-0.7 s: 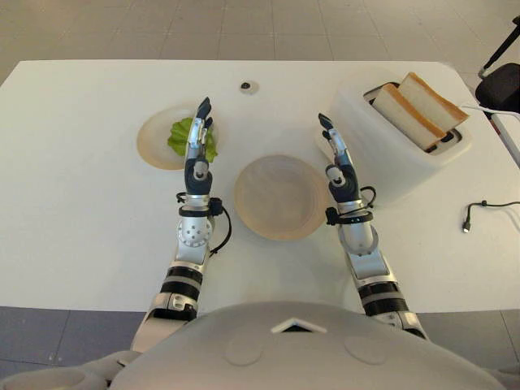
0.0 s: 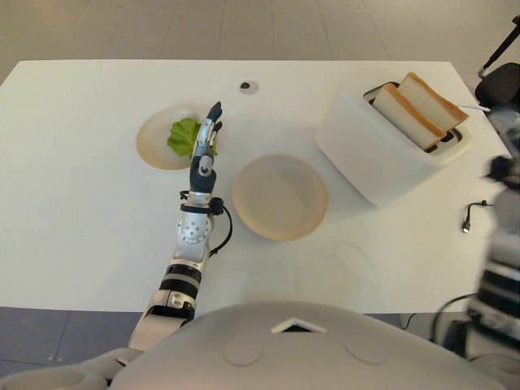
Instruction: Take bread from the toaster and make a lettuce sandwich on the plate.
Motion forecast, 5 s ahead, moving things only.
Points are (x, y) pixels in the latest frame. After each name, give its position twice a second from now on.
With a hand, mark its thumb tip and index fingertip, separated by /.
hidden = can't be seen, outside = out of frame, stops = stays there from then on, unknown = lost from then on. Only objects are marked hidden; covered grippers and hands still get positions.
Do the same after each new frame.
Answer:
white bread slice: (426, 110) (427, 109) (406, 121) (352, 152) (298, 183) (276, 196) (276, 196) (277, 196) (279, 198) (284, 202) (289, 206)
white bread slice: (403, 123) (403, 123) (403, 123) (403, 123) (403, 123) (403, 123) (403, 123) (403, 123) (407, 117) (426, 89) (445, 61)
green lettuce leaf: (192, 140) (192, 140) (191, 140) (190, 140) (188, 140) (184, 140) (182, 140) (211, 145) (272, 186) (277, 192) (282, 198)
large tan plate: (280, 197) (280, 197) (280, 197) (279, 197) (278, 197) (278, 197) (278, 197) (278, 198) (280, 199) (285, 203) (289, 206)
left robot hand: (206, 162)/(219, 103) (208, 162)/(222, 104) (208, 160)/(216, 106) (205, 157)/(197, 111) (201, 153)/(177, 116) (190, 156)/(169, 121) (178, 159)/(171, 128) (198, 160)/(199, 145) (250, 199)/(256, 179) (245, 190)/(249, 155) (239, 181)/(242, 131)
right robot hand: (492, 167)/(495, 111) (464, 133)/(473, 103) (428, 123)/(438, 103) (378, 150)/(382, 117) (328, 176)/(326, 131) (304, 187)/(302, 134) (298, 188)/(299, 130) (318, 179)/(327, 113) (403, 139)/(436, 52) (437, 104)/(467, 52) (470, 70)/(498, 53)

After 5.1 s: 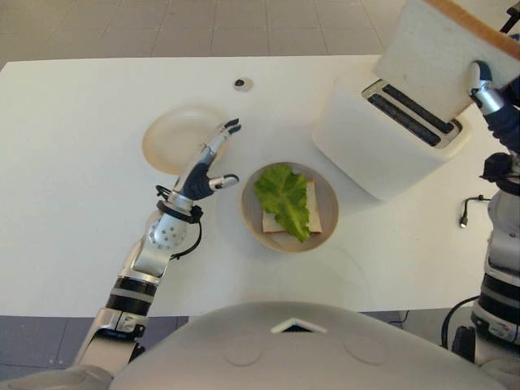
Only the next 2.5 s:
white bread slice: (290, 206) (296, 211) (301, 215) (297, 210) (290, 202) (286, 197)
white bread slice: (449, 55) (379, 124) (309, 193) (290, 200) (283, 192) (279, 188)
green lettuce leaf: (284, 199) (289, 206) (295, 213) (291, 209) (285, 201) (281, 197)
large tan plate: (290, 207) (295, 211) (300, 214) (295, 209) (288, 201) (284, 197)
left robot hand: (238, 179)/(240, 126) (257, 215)/(270, 163) (275, 250)/(300, 199) (274, 262)/(295, 225) (269, 269)/(282, 248) (266, 272)/(275, 262)
right robot hand: (477, 63)/(504, 53) (396, 116)/(415, 104) (316, 168)/(326, 155) (304, 211)/(305, 198) (309, 252)/(301, 240) (312, 276)/(299, 265)

